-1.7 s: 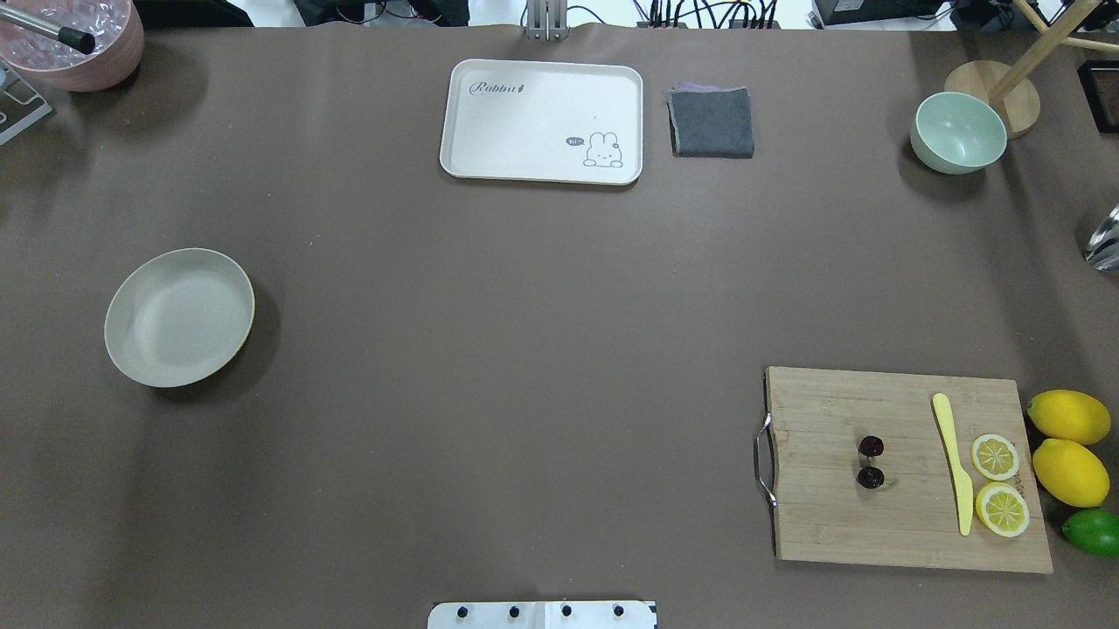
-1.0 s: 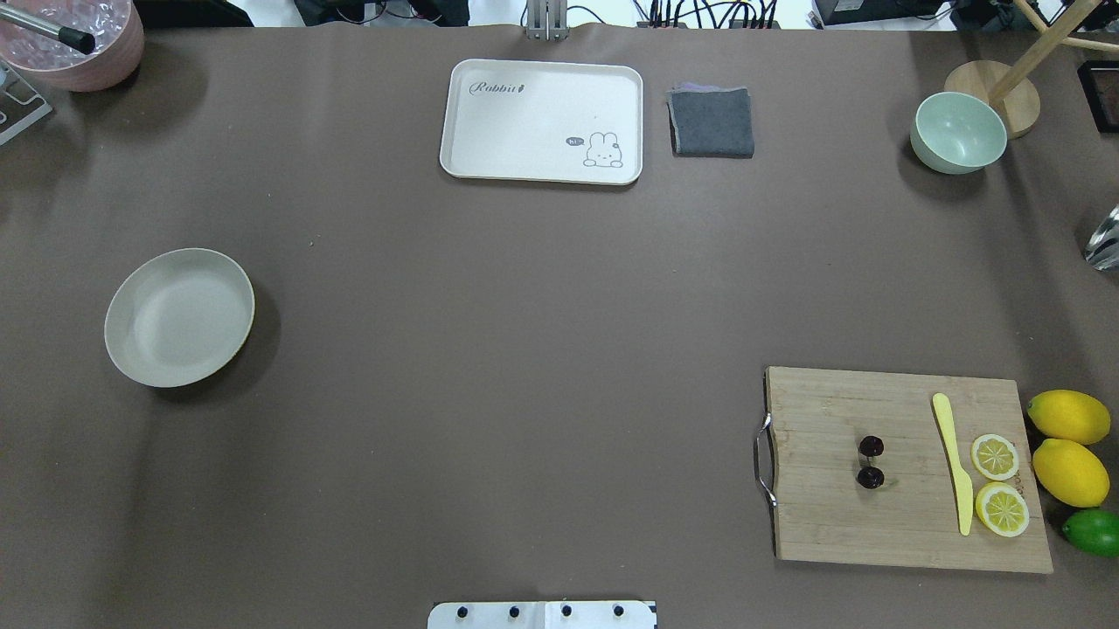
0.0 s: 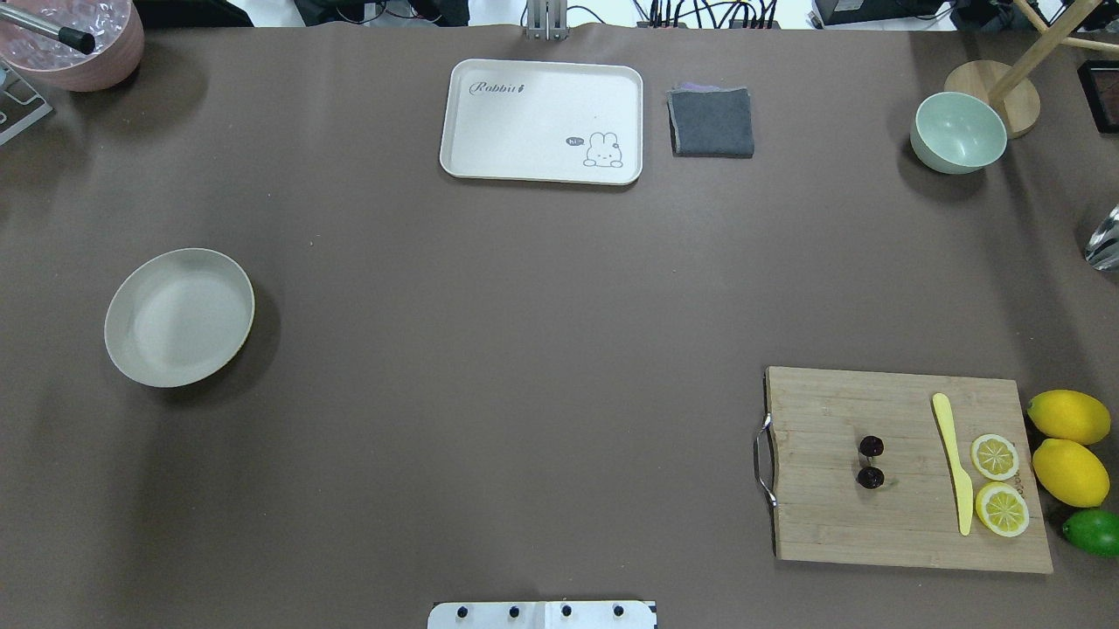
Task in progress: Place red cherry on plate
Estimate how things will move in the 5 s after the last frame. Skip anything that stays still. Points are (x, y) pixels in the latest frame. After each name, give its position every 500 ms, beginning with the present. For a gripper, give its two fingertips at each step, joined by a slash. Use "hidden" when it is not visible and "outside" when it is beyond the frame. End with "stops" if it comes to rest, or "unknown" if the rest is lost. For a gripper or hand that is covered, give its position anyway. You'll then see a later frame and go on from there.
round cream plate: (180, 316) (180, 316) (180, 316) (180, 316) (180, 316) (180, 316) (180, 316) (180, 316) (186, 320) (194, 324) (210, 316)
robot's left gripper: outside outside outside (10, 266)/(49, 272) (50, 276)/(92, 281) (74, 286)/(117, 290) (84, 292)/(124, 297) (103, 298)/(136, 303) (128, 306)/(148, 310) (140, 310)/(142, 310) (147, 301)/(149, 301)

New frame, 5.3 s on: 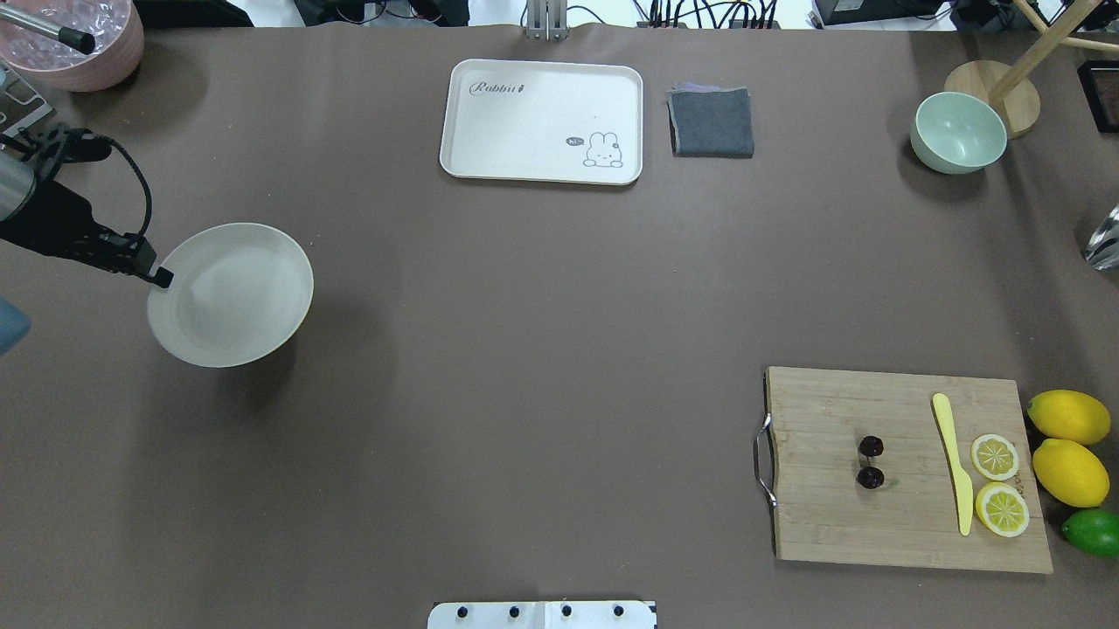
round cream plate: (231, 294) (333, 246) (474, 267) (522, 295) (516, 306) (520, 318) stops
robot's left gripper: (170, 278)/(171, 279) (248, 235)/(250, 235) (390, 263)/(393, 262) (448, 292)/(451, 292) (447, 302)/(449, 302) (452, 315)/(454, 315) (441, 317)/(478, 314) (409, 283)/(467, 273) (311, 217)/(370, 197) (129, 175)/(185, 160) outside/(35, 139)

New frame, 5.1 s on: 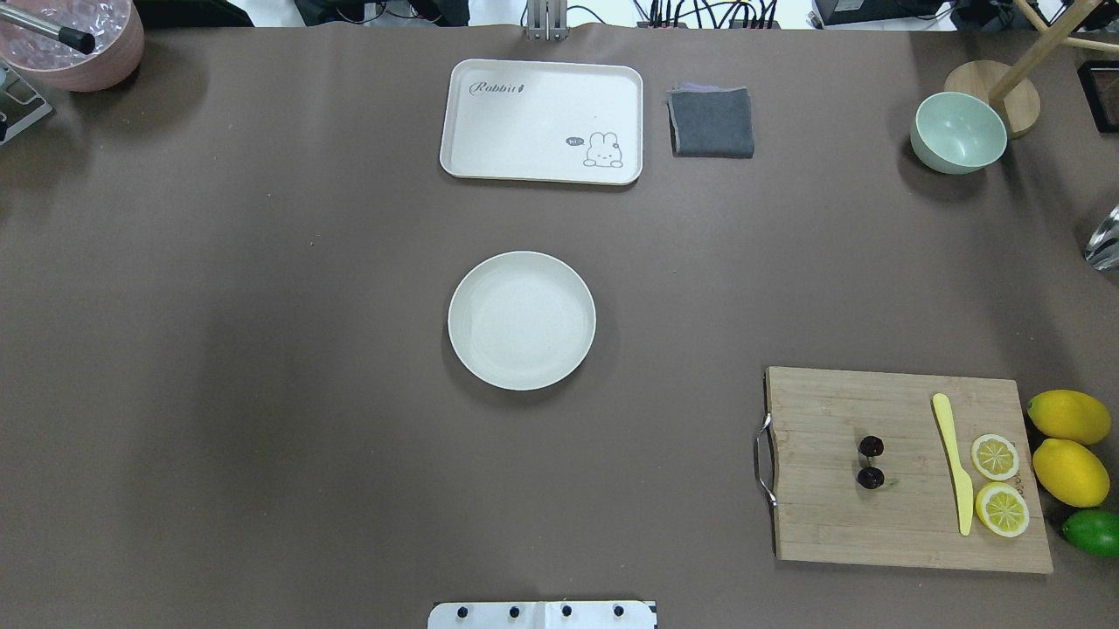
robot's left gripper: outside/(3, 134) outside outside outside outside outside outside outside outside outside outside
robot's right gripper: outside (1066, 257)/outside (939, 307)/(1016, 303) (841, 370)/(917, 369) (849, 406)/(922, 408) (841, 420)/(913, 424) (835, 428)/(904, 431) (838, 437)/(899, 440) (840, 442)/(892, 443) (850, 444)/(879, 444) (855, 442)/(869, 442)

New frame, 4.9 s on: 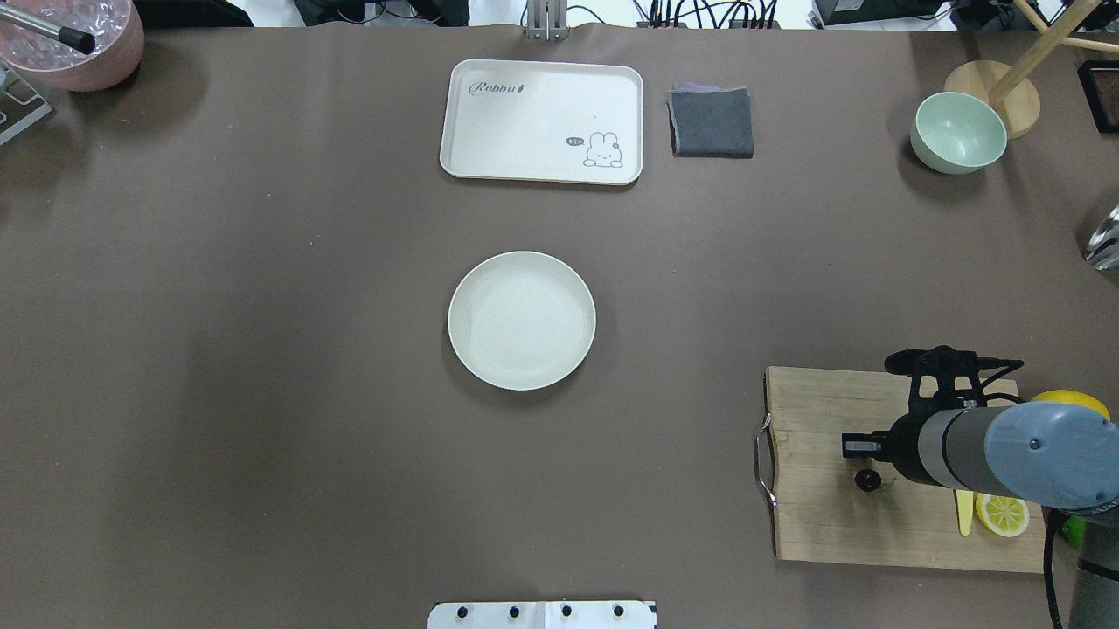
pair of dark red cherries: (869, 465) (869, 411) (844, 354) (755, 290) hidden hidden hidden hidden hidden hidden (528, 355)
robot's right gripper: (856, 444)/(870, 445) (867, 418)/(881, 419) (848, 325)/(863, 327) (758, 252)/(775, 253) (645, 244)/(660, 245) (581, 265)/(595, 264) (549, 307)/(562, 306) (530, 343)/(542, 342) (522, 343)/(543, 341) (484, 324)/(548, 320) (516, 271)/(591, 268)

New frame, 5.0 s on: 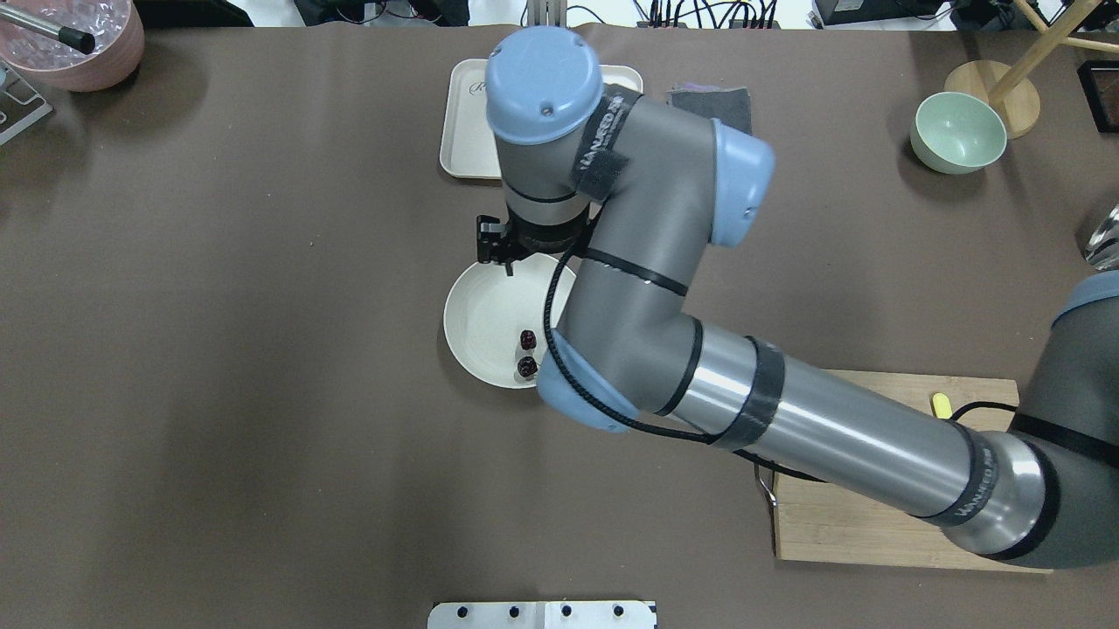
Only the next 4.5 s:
robot's right gripper: (516, 271)/(591, 268) (690, 215)/(769, 215) (914, 189)/(993, 185) (1114, 194)/outside outside outside outside outside outside outside

